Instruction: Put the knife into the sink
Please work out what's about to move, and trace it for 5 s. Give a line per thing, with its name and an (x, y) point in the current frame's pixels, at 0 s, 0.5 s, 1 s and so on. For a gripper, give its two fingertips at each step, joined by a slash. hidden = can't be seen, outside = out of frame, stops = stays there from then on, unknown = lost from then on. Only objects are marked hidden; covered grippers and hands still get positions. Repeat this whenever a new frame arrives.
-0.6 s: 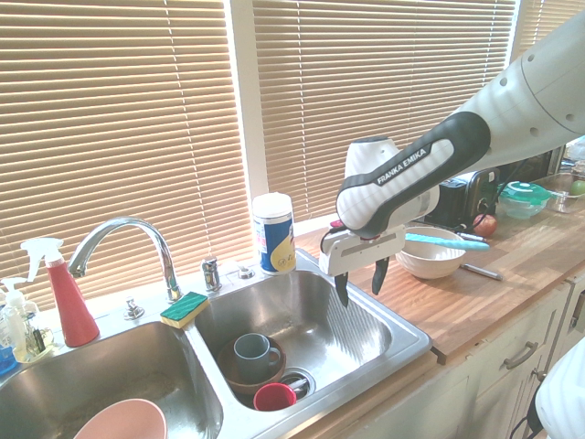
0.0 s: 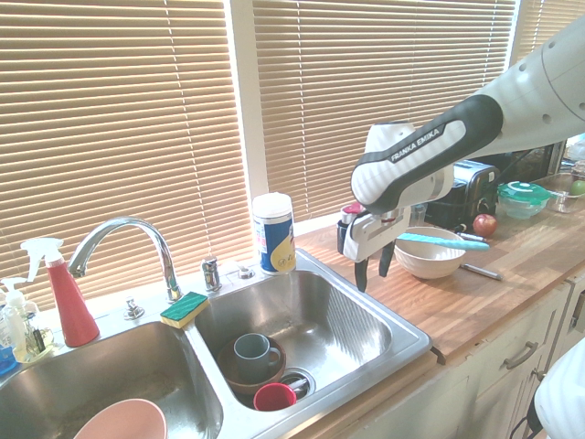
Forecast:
light blue knife: (438, 241) (438, 241) (438, 241) (438, 241) (438, 241) (435, 242) (433, 240) (429, 229) (424, 217) (404, 221) (379, 231)
robot gripper: (363, 292)/(382, 277) (391, 278)/(407, 265) (418, 265)/(433, 252) (436, 257)/(448, 245) (432, 259)/(444, 248) (436, 255)/(442, 247) (436, 252)/(442, 246) (430, 242)/(436, 236) (423, 232)/(429, 224) (402, 235)/(408, 228) (376, 245)/(381, 237)

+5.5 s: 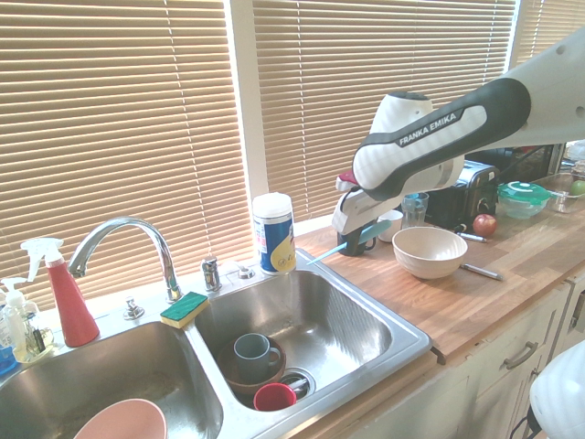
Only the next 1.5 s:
light blue knife: (355, 240) (335, 274) (315, 308) (297, 340)
robot gripper: (351, 253)/(356, 246) (336, 287)/(343, 280) (320, 321)/(329, 315) (306, 352)/(316, 347)

